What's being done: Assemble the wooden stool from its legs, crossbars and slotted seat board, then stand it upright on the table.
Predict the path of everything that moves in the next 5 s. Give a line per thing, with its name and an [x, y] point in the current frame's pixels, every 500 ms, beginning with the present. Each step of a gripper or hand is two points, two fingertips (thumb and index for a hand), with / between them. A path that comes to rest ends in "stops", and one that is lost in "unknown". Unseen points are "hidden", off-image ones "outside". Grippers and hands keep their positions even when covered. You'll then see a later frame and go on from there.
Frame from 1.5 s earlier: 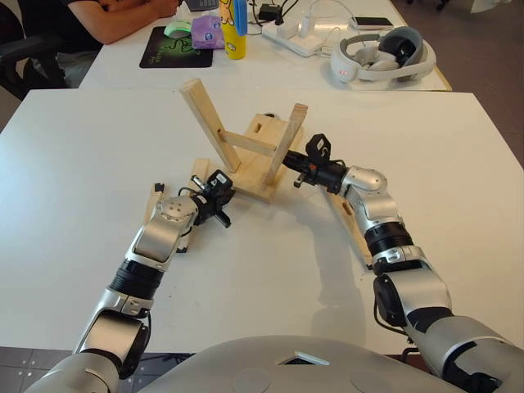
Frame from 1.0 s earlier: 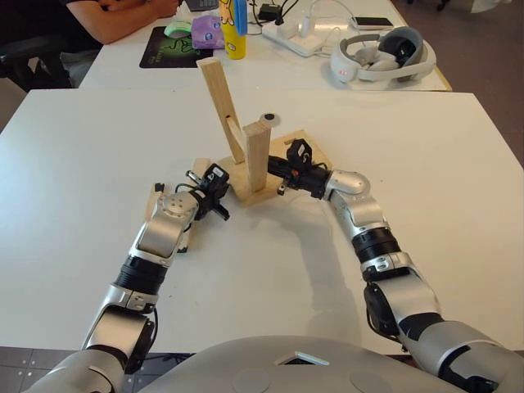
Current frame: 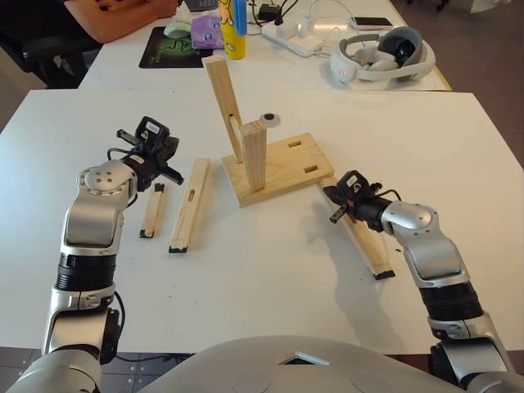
slotted wooden seat board: [278, 169] [278, 169] [278, 169] [277, 169] [273, 170] [269, 171] [263, 173] [258, 176] [260, 176] [261, 175] [268, 184]
wooden stool leg: [224, 108] [224, 108] [224, 108] [223, 108] [217, 110] [211, 111] [209, 110] [212, 106] [213, 106] [215, 106] [248, 100]
wooden stool leg: [255, 156] [255, 156] [255, 156] [253, 156] [247, 158] [241, 160] [227, 159] [207, 156] [209, 156] [211, 156] [206, 139]
short wooden crossbar: [240, 135] [240, 135] [240, 135] [239, 135] [233, 137] [227, 139] [220, 138] [213, 133] [215, 132] [217, 132] [232, 128]
left gripper: [174, 138]/[178, 141] [197, 164]/[200, 167] [220, 191]/[222, 194] [238, 212]/[239, 216] [239, 214]/[240, 217] [240, 216]/[241, 219] [240, 213]/[241, 216] [240, 204]/[241, 207] [245, 205]/[246, 208] [250, 205]/[251, 209] [239, 200]/[240, 203]
right gripper: [323, 190]/[325, 187] [324, 179]/[326, 176] [325, 169]/[327, 166] [325, 161]/[328, 157] [321, 161]/[324, 158] [318, 162]/[320, 158] [317, 167]/[318, 164] [317, 174]/[318, 172] [304, 166]/[305, 163] [292, 158]/[293, 155] [300, 183]/[301, 180]

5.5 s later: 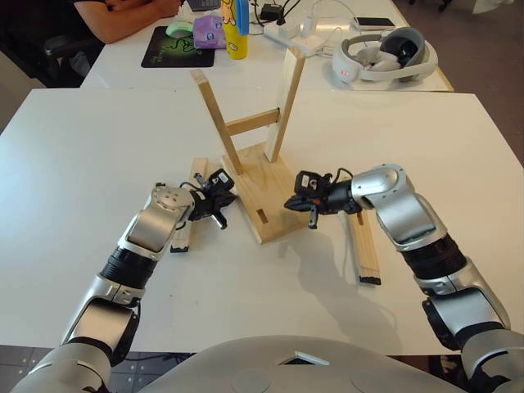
wooden stool leg: [285, 104] [285, 104] [300, 113] [305, 114] [310, 115] stops
wooden stool leg: [217, 121] [217, 121] [225, 119] [230, 117] [235, 116] stops
short wooden crossbar: [252, 122] [252, 122] [262, 126] [267, 126] [271, 125] stops
short wooden crossbar with black ends: [152, 210] [152, 210] hidden hidden hidden hidden hidden [152, 207] [151, 181] [149, 155] [187, 97]
left gripper: [236, 195]/[237, 198] [236, 195]/[237, 198] [232, 193]/[233, 196] [233, 186]/[234, 189] [234, 179]/[235, 182] [219, 177]/[223, 180] [180, 184]/[192, 185] [149, 187]/[167, 186] [145, 159]/[162, 159] [142, 130]/[157, 131] [182, 59]/[203, 70]
right gripper: [284, 206]/[285, 204] [313, 197]/[314, 195] [300, 210]/[300, 207] [301, 207]/[302, 205] [303, 205]/[304, 202] [307, 198]/[308, 195] [316, 184]/[318, 182] [321, 174]/[324, 171] [312, 176]/[314, 173] [303, 178]/[305, 175] [290, 123]/[296, 120]

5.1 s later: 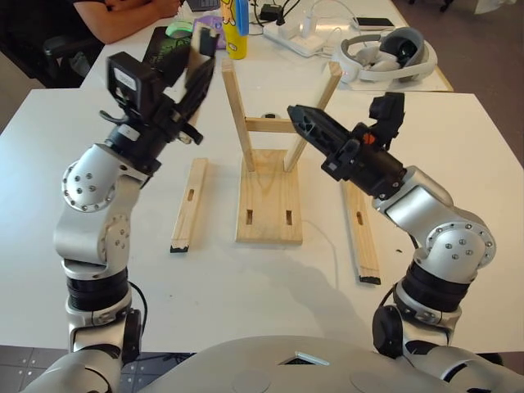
short wooden crossbar with black ends: [196, 84] [276, 97] [277, 105] [277, 110] [286, 150] [341, 167] [382, 183] [382, 196] [380, 198] [380, 205] [372, 199]
left gripper: [192, 43]/[215, 56] [283, 65]/[302, 84] [285, 73]/[302, 93] [284, 78]/[301, 97] [262, 58]/[293, 85] [203, 31]/[246, 53] [193, 55]/[232, 71] [196, 68]/[232, 84] [207, 68]/[242, 85] [215, 66]/[249, 85] [218, 66]/[251, 86]
right gripper: [287, 110]/[294, 106] [292, 49]/[300, 51] [288, 59]/[297, 61] [287, 66]/[297, 67] [293, 114]/[304, 113] [347, 138]/[359, 134] [394, 156]/[406, 155] [395, 170]/[408, 170] [392, 171]/[405, 172] [388, 187]/[401, 188] [378, 178]/[391, 178]

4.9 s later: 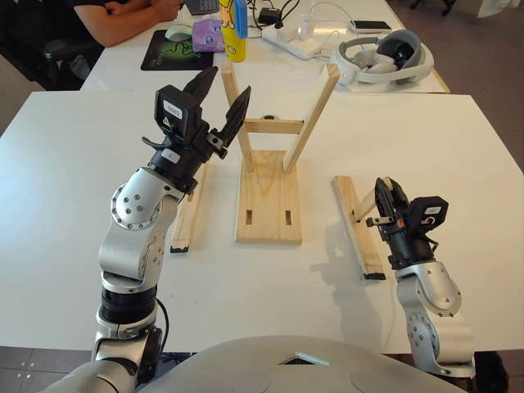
left gripper: [218, 66]/[251, 86] [219, 67]/[251, 87] [217, 74]/[250, 93] [218, 77]/[251, 94] [218, 79]/[250, 95] [219, 78]/[251, 95] [218, 79]/[250, 95] [214, 81]/[246, 96] [209, 83]/[242, 97] [198, 96]/[230, 108] [201, 98]/[233, 110]
right gripper: [378, 179]/[391, 179] [376, 175]/[390, 175] [363, 153]/[383, 149] [368, 121]/[378, 118] [374, 102]/[380, 100] [379, 100]/[385, 98] [393, 106]/[399, 104] [421, 120]/[428, 117] [449, 134]/[456, 131] [392, 197]/[413, 191] [360, 229]/[385, 222]

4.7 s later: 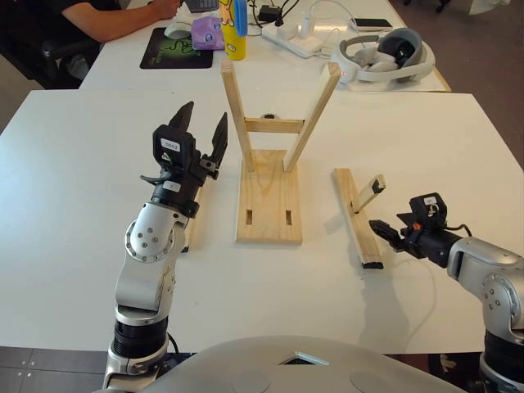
short wooden crossbar with black ends: [368, 194] [371, 193] [392, 168] [425, 126] [407, 87] [379, 60] [360, 84] [355, 98] [335, 104] [289, 99] [262, 109]
slotted wooden leg with black tip: [358, 218] [357, 218] [370, 191] [394, 146] [346, 119] [292, 106] [285, 139] [282, 152] [266, 149] [228, 136] [208, 135]
left gripper: [193, 102]/[226, 112] [206, 96]/[238, 109] [204, 90]/[239, 103] [192, 83]/[233, 95] [205, 60]/[232, 63] [222, 47]/[234, 44] [227, 94]/[247, 104] [228, 109]/[248, 122] [218, 109]/[238, 123] [186, 102]/[206, 119] [172, 103]/[193, 124]
right gripper: [369, 222]/[396, 214] [353, 233]/[378, 227] [360, 212]/[385, 208] [382, 169]/[407, 168] [355, 159]/[373, 148] [322, 163]/[332, 140] [317, 187]/[324, 162] [318, 198]/[321, 172] [324, 201]/[324, 175] [340, 200]/[346, 179] [293, 238]/[301, 209]

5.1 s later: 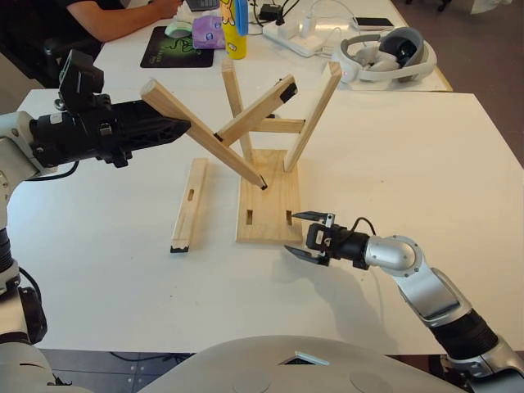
slotted wooden seat board: [269, 196] [273, 188] [275, 185] [275, 185] [276, 182] [279, 179] [278, 179] [276, 180] stops
wooden stool leg: [313, 116] [309, 106] [307, 101] [307, 101] [305, 98] [306, 95] [307, 96] [307, 99] stops
wooden stool leg: [237, 115] [236, 110] [235, 107] [235, 107] [234, 105] [237, 104] stops
short wooden crossbar: [274, 125] [271, 118] [270, 115] [270, 115] [269, 112] [271, 109] stops
short wooden crossbar with black ends: [256, 111] [260, 125] [269, 156] [271, 159] [270, 160] [276, 158] [287, 162] [289, 167] [287, 171] stops
slotted wooden leg with black tip: [204, 134] [209, 144] [221, 168] [223, 170] [223, 171] [230, 169] [241, 166] [245, 167] [243, 169] stops
left gripper: [169, 103]/[191, 124] [178, 113]/[199, 137] [200, 142]/[215, 163] [203, 144]/[218, 166] [201, 147]/[217, 170] [210, 145]/[225, 169] [228, 141]/[242, 165] [234, 145]/[249, 168] [232, 154]/[247, 176] [230, 162]/[245, 183] [212, 103]/[230, 126]
right gripper: [284, 246]/[292, 215] [292, 233]/[299, 205] [297, 228]/[304, 200] [296, 229]/[302, 200] [296, 230]/[301, 201] [294, 231]/[301, 202] [290, 232]/[298, 205] [286, 233]/[294, 206] [283, 235]/[292, 208] [281, 236]/[289, 210] [276, 220]/[283, 204]
human hand on the right: outside [102, 2]/[105, 8] outside [104, 18]/[106, 27] [104, 17]/[103, 26] [106, 17]/[103, 27] [105, 18]/[101, 29] [105, 21]/[101, 31] [106, 23]/[102, 34] [107, 26]/[103, 37] [106, 21]/[102, 31]

